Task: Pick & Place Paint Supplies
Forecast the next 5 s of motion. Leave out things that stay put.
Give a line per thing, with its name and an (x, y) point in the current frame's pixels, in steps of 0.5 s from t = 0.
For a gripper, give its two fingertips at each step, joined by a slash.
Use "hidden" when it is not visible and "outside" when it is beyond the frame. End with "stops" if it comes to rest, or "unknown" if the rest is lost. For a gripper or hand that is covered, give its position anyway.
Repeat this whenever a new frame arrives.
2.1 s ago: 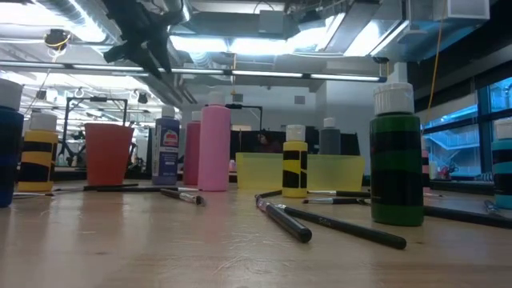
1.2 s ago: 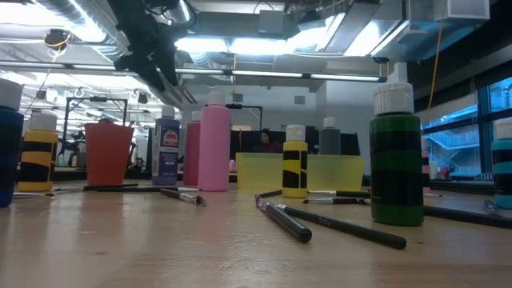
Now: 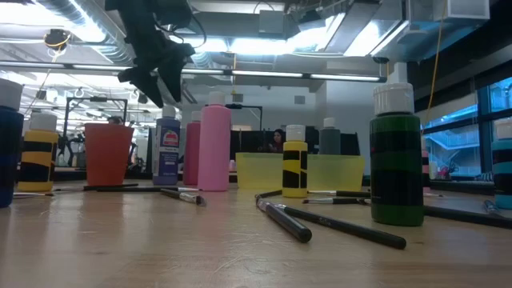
purple paint bottle: (166, 146) (166, 146) (166, 146) (167, 146) (167, 143) (166, 133) (164, 122) (158, 89) (172, 68) (212, 71) (243, 82)
robot's left gripper: (162, 107)/(178, 103) (162, 107)/(176, 103) (164, 115)/(178, 113) (165, 117)/(176, 115) (166, 117)/(174, 115) (165, 117)/(172, 116) (157, 106)/(164, 105) (155, 57)/(162, 54) (173, 37)/(179, 35) (209, 43)/(213, 41) (238, 53)/(243, 49)

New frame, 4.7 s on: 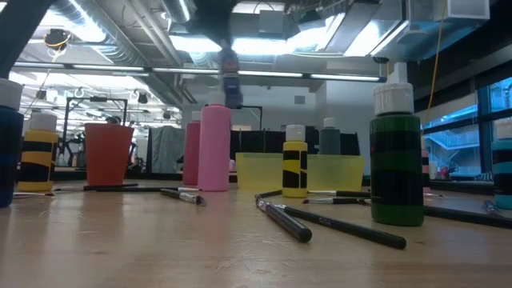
purple paint bottle: (230, 74) (251, 87) (262, 112) (262, 128) (262, 144) (263, 147) stops
robot's left gripper: (227, 48)/(232, 45) (247, 62)/(252, 59) (259, 85)/(263, 82) (265, 103)/(270, 101) (262, 116)/(267, 115) (262, 117)/(267, 116) (263, 124)/(268, 122) (260, 125)/(265, 123) stops

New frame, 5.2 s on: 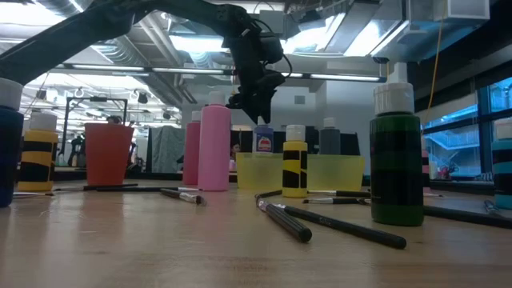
robot's left gripper: (259, 125)/(266, 123) (258, 125)/(268, 122) (253, 109)/(262, 106) (232, 53)/(241, 46) outside outside outside outside outside stops
robot's right gripper: outside outside outside outside outside outside outside outside/(488, 59) outside/(490, 167) outside/(484, 193) outside/(475, 209)

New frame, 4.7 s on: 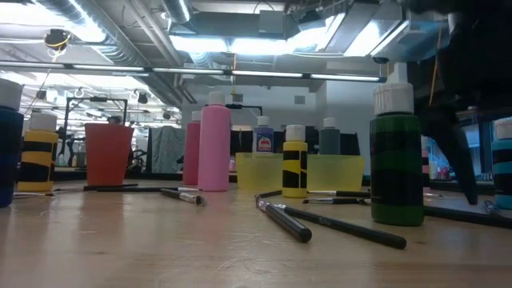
black paintbrush: (496, 211) (496, 211) (496, 211) (496, 211) (497, 211) (498, 211) (485, 193) (452, 105) (415, 6) hidden hidden
robot's right gripper: outside/(475, 205) outside/(480, 210) outside/(481, 222) outside/(489, 225) outside/(501, 227) outside/(510, 229) (477, 201)/(477, 201) (440, 101)/(440, 101) outside outside outside

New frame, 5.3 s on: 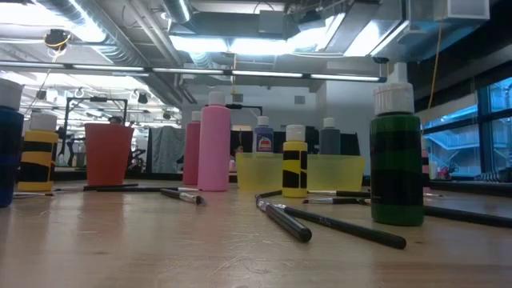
black paintbrush: hidden hidden hidden hidden hidden hidden hidden (123, 6) (118, 32) (112, 58) (109, 76)
robot's left gripper: outside outside outside outside outside outside outside outside (123, 36)/(124, 36) (118, 69)/(119, 69) (116, 72)/(118, 72)

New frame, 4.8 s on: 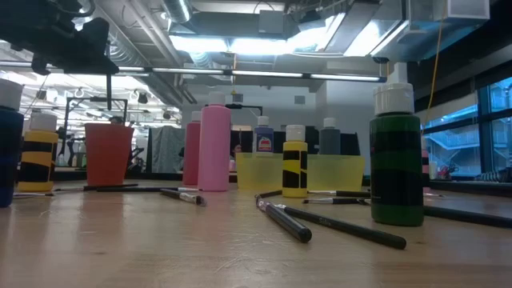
black paintbrush: (109, 74) (109, 79) (110, 84) (109, 92) (107, 99) (106, 104) (105, 113) (104, 128) hidden hidden hidden
robot's left gripper: (116, 72)/(118, 72) (119, 77)/(121, 76) (119, 80)/(121, 80) (117, 86)/(119, 85) (116, 89)/(118, 88) (114, 93)/(117, 93) (113, 94)/(116, 93) (114, 91)/(118, 90) (113, 90)/(121, 88) (125, 54)/(132, 54) (140, 4)/outside

